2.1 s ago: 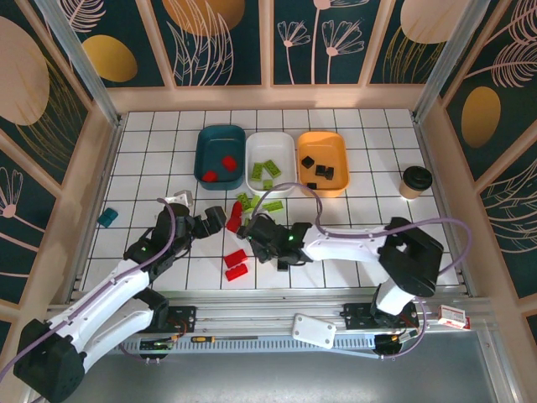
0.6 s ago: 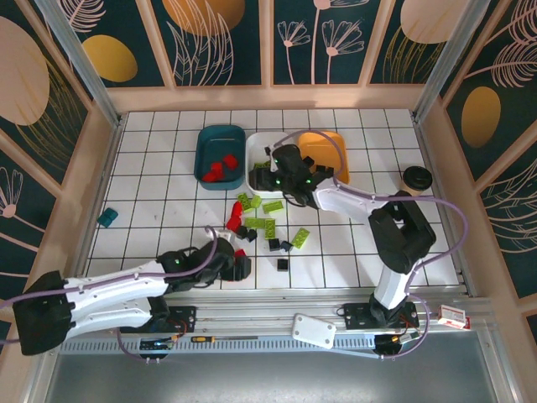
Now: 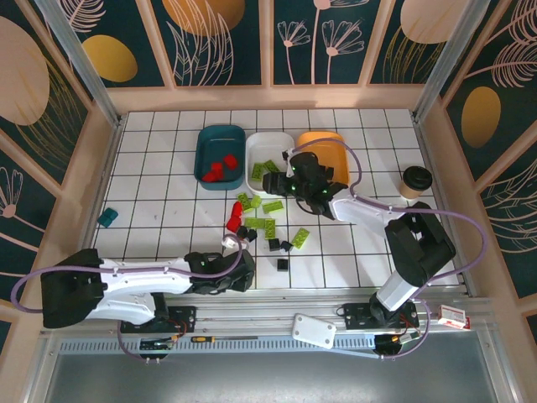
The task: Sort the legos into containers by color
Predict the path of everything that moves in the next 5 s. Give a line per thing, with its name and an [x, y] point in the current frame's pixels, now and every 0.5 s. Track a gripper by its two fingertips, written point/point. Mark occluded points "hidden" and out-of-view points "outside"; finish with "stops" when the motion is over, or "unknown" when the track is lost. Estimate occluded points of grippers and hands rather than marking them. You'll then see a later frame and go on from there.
red lego brick: hidden hidden [240, 248] [240, 248] [240, 248] hidden hidden [237, 236] hidden hidden [211, 161]
robot's left gripper: [237, 274]/[248, 276] [246, 246]/[252, 247] [213, 180]/[218, 178] [215, 158]/[219, 157] [212, 152]/[234, 144] [195, 155]/[219, 145] [183, 191]/[207, 181] [179, 195]/[204, 184] [173, 199]/[197, 187] [172, 201]/[197, 190] [176, 202]/[201, 191]
robot's right gripper: [266, 180]/[281, 179] [273, 180]/[288, 180] [277, 184]/[292, 185] [280, 192]/[295, 193] [259, 219]/[275, 214] [236, 246]/[251, 235] [235, 249]/[245, 240] [238, 234]/[241, 232] [219, 152]/[223, 150] [210, 156]/[226, 151] [222, 156]/[240, 151]

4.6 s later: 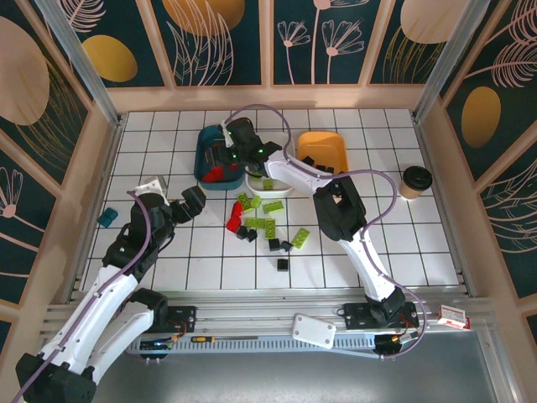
robot's left gripper: [173, 202]/[197, 190] [178, 202]/[202, 191] [185, 212]/[209, 203] [188, 215]/[211, 205] [189, 215]/[212, 206] [192, 216]/[215, 206] [195, 217]/[217, 208] [212, 228]/[232, 225] [228, 216]/[244, 215] [221, 222]/[237, 221] [222, 222]/[230, 221]
robot's right gripper: [211, 155]/[228, 151] [230, 159]/[248, 155] [273, 226]/[292, 222] [273, 265]/[292, 260] [277, 264]/[285, 261] [299, 188]/[307, 189] [312, 158]/[321, 161] [303, 157]/[318, 162] [306, 166]/[322, 171] stops

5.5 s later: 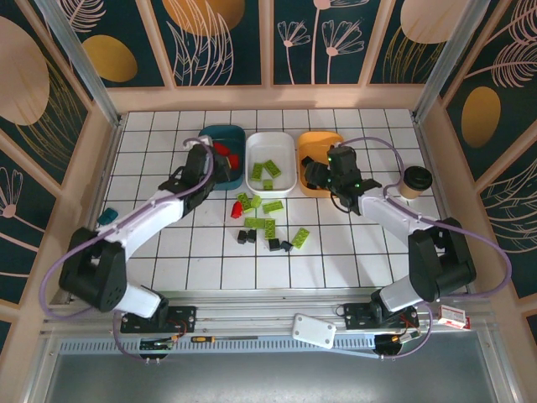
green lego brick: [300, 238] [300, 238] [300, 238] [300, 238] [300, 239] [305, 211] [271, 158] [268, 146] [269, 151] [269, 156] [269, 156]
robot's left gripper: [214, 165]/[221, 163] [223, 159]/[239, 156] [216, 152]/[242, 145] [209, 193]/[234, 186] [209, 197]/[233, 190] [209, 203]/[233, 196] [206, 213]/[230, 206] [205, 216]/[229, 208] [206, 216]/[229, 209] [207, 220]/[231, 213] [208, 223]/[231, 216]
robot's right gripper: [311, 170]/[327, 175] [306, 183]/[324, 187] [297, 215]/[315, 217] [295, 230]/[312, 234] [303, 231]/[309, 232] [307, 199]/[313, 200] [269, 148]/[274, 148] [264, 136]/[280, 137] [269, 163]/[287, 162] [279, 240]/[297, 235] [278, 248]/[293, 243]

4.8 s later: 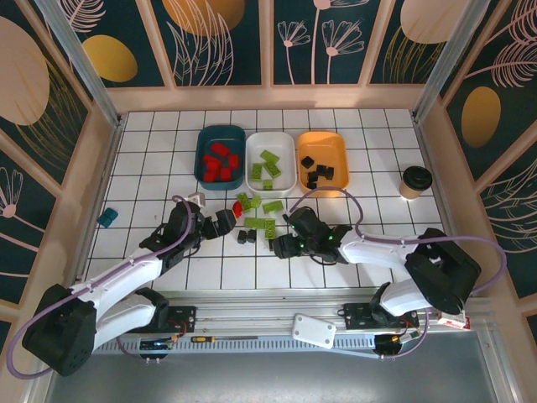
black lego brick: [242, 237] [242, 237] [242, 237] hidden hidden hidden hidden hidden hidden hidden [321, 165]
robot's left gripper: [208, 223]/[231, 216] [208, 223]/[232, 216] [209, 223]/[232, 216] [209, 223]/[232, 216] [216, 227]/[238, 224] [229, 232]/[244, 232] [231, 232]/[243, 232] [253, 205]/[258, 205] [305, 164]/[311, 164] [302, 157]/[322, 158] [251, 186]/[275, 187]
robot's right gripper: [278, 246]/[294, 241] [283, 245]/[289, 243] [302, 195]/[308, 196] [324, 152]/[329, 154] [315, 149]/[331, 153] [308, 175]/[324, 178] [307, 179]/[323, 183] [318, 189]/[334, 193] [327, 206]/[343, 211] [313, 210]/[329, 214] [275, 219]/[291, 220]

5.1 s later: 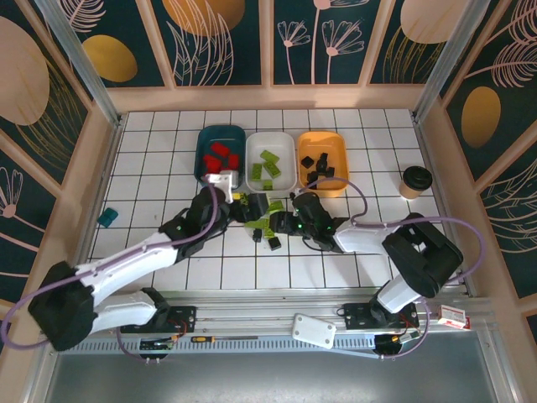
green lego brick: [269, 228] [270, 225] [271, 222] [271, 185] [266, 172] [264, 167] stops
robot's left gripper: [240, 195]/[265, 195] [210, 211]/[237, 208] [208, 213]/[235, 210] [204, 218]/[232, 214] [203, 221]/[230, 216] [222, 217]/[244, 217] [227, 212]/[242, 212] [232, 208]/[241, 208] [232, 205]/[235, 205] [219, 156]/[222, 155] [229, 150]/[236, 148]
robot's right gripper: [272, 220]/[288, 221] [262, 222]/[276, 222] [268, 223]/[275, 223] [270, 179]/[276, 179] [260, 157]/[274, 157] [264, 166]/[281, 166] [273, 175]/[289, 176] [275, 177]/[292, 177] [276, 177]/[293, 177] [281, 182]/[297, 182] [276, 201]/[292, 200]

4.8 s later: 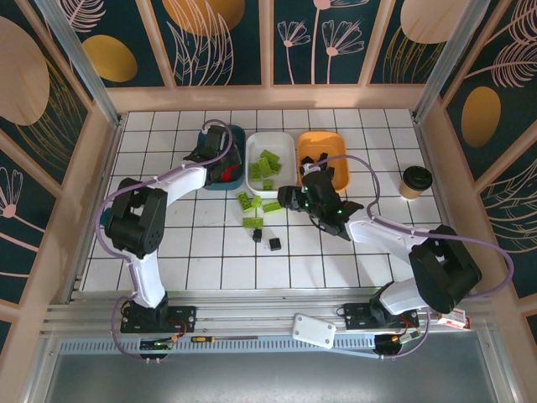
green lego brick: [253, 222] [253, 222] [253, 222] [273, 224] hidden hidden hidden hidden hidden [272, 180] [272, 180]
robot's left gripper: [228, 152]/[230, 151] [223, 152]/[242, 146] [206, 188]/[228, 181] [201, 197]/[224, 190] [200, 199]/[223, 192] [199, 204]/[223, 196] [199, 205]/[223, 197] [201, 210]/[223, 203] [214, 225]/[235, 222] [244, 233]/[259, 235] [254, 232]/[259, 233]
robot's right gripper: [282, 192]/[299, 192] [266, 216]/[283, 214] [258, 218]/[274, 216] [277, 224]/[290, 224] [290, 223]/[311, 224] [283, 224]/[309, 224] [284, 225]/[303, 225] [262, 171]/[281, 171] [252, 158]/[279, 157] [272, 173]/[299, 174] [292, 191]/[319, 194]

